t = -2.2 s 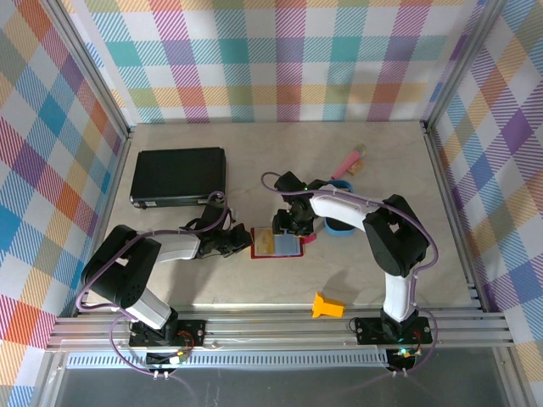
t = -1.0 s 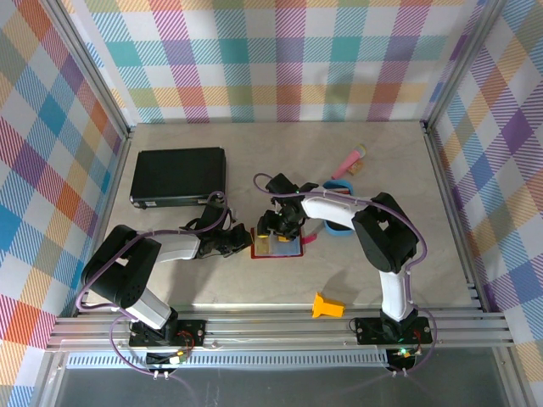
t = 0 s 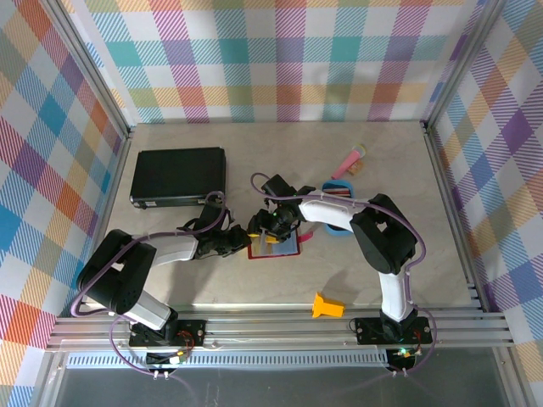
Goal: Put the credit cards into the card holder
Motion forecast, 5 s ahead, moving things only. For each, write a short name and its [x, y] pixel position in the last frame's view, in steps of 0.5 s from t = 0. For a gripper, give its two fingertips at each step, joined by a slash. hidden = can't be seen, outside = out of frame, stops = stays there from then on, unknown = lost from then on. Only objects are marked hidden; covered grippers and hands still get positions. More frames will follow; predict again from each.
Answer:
robot's left gripper: [248, 243]/[251, 242] [246, 242]/[246, 242] [255, 250]/[255, 250] [261, 252]/[262, 252] [260, 249]/[261, 249] [258, 248]/[258, 248] [252, 241]/[253, 241] [244, 236]/[244, 236] [262, 208]/[274, 218] [278, 212]/[285, 230] [281, 219]/[285, 239]
robot's right gripper: [253, 236]/[267, 239] [253, 235]/[266, 239] [253, 236]/[267, 240] [253, 236]/[267, 240] [253, 236]/[267, 239] [263, 223]/[278, 226] [255, 231]/[269, 234] [278, 205]/[290, 208] [334, 203]/[347, 189] [346, 215]/[348, 199] [345, 222]/[344, 206]

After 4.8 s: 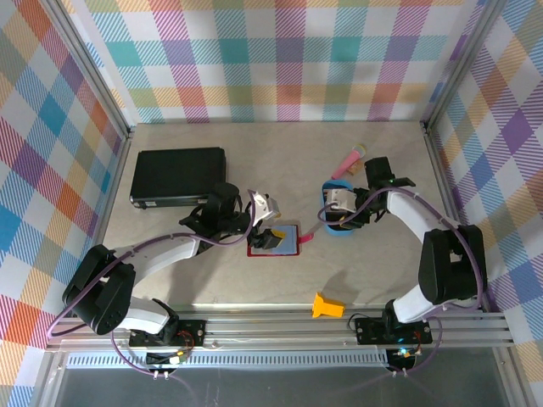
robot's left gripper: [280, 215]/[285, 235] [280, 219]/[285, 239] [280, 219]/[285, 239] [280, 220]/[285, 239] [281, 221]/[286, 239] [282, 221]/[287, 240] [282, 222]/[287, 241] stops
robot's right gripper: [344, 222]/[344, 206] [345, 222]/[343, 205] [344, 220]/[341, 205] [342, 211]/[341, 208] [342, 208]/[342, 207] [343, 220]/[340, 201] [341, 216]/[339, 201] [342, 203]/[341, 194] [342, 194]/[342, 193] [343, 200]/[343, 200] [344, 198]/[344, 198]

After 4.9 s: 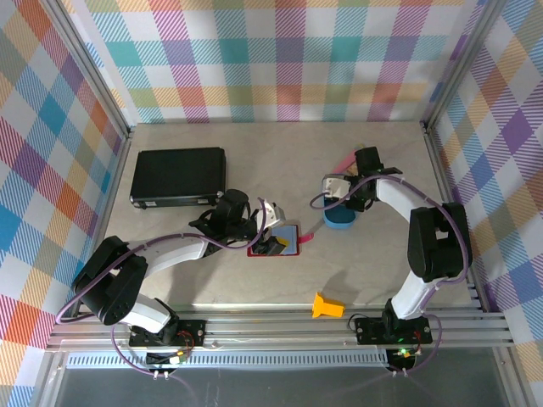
blue credit card: hidden hidden hidden hidden hidden [335, 191] [335, 190] [335, 188] [335, 187] [336, 183] [338, 176]
blue oval tray: [339, 201] [339, 201] [339, 201] [339, 201] [339, 201] [339, 201] [339, 200] [339, 196] [339, 192] stops
pink toy microphone: [349, 159] [349, 159] [349, 159] [349, 159] [349, 159] [349, 159] [348, 159] [346, 158] [340, 155] [337, 153] [335, 151]
robot's right gripper: [343, 200]/[343, 200] [345, 202]/[345, 201] [343, 198]/[343, 194] [342, 198]/[342, 187] [341, 198]/[343, 183] [343, 196]/[344, 177] [340, 189]/[341, 171] [341, 184]/[341, 175] [342, 179]/[342, 177] [344, 173]/[344, 173] [345, 179]/[345, 179]

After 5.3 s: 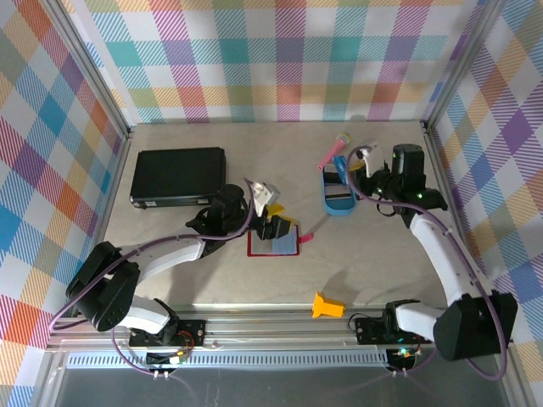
blue credit card: [342, 170] [319, 208] [297, 225] [287, 230] [277, 234] [278, 233] [277, 234] [276, 236] [273, 236] [270, 238] [268, 238]
robot's left gripper: [283, 209]/[293, 221] [251, 207]/[262, 203] [242, 224]/[252, 216] [237, 231]/[247, 224] [245, 235]/[253, 229] [251, 234]/[258, 230] [252, 236]/[258, 231] [251, 241]/[258, 237] stops
robot's right gripper: [349, 173]/[349, 173] [325, 212]/[325, 212] [300, 225]/[300, 225] [292, 227]/[292, 227] [282, 234]/[282, 234] [283, 232]/[283, 232] [281, 232]/[281, 232] [280, 236]/[280, 236] [278, 237]/[278, 237] [275, 239]/[275, 239] [273, 239]/[273, 239]

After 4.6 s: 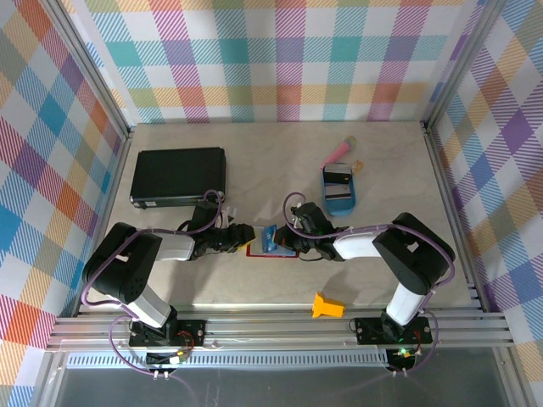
robot's right gripper: [275, 239]/[275, 239] [273, 239]/[273, 239] [268, 240]/[274, 242] [271, 226]/[282, 228] [269, 238]/[279, 239] [267, 240]/[276, 241] [267, 241]/[277, 242] [267, 242]/[276, 243] [265, 242]/[274, 242] [263, 242]/[269, 243] [275, 235]/[285, 236]

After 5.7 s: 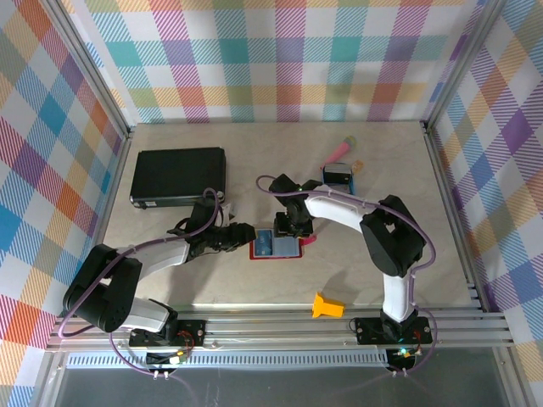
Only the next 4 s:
robot's left gripper: [250, 239]/[256, 236] [251, 246]/[257, 243] [252, 245]/[258, 242] [252, 246]/[258, 242] [249, 245]/[256, 242] [244, 246]/[250, 243] [241, 247]/[244, 246] [255, 249]/[256, 249] [256, 252]/[256, 252]
robot's right gripper: [282, 236]/[296, 235] [279, 235]/[294, 234] [274, 237]/[289, 236] [264, 238]/[277, 240] [260, 238]/[273, 240] [256, 240]/[268, 242] [252, 241]/[264, 243] stops

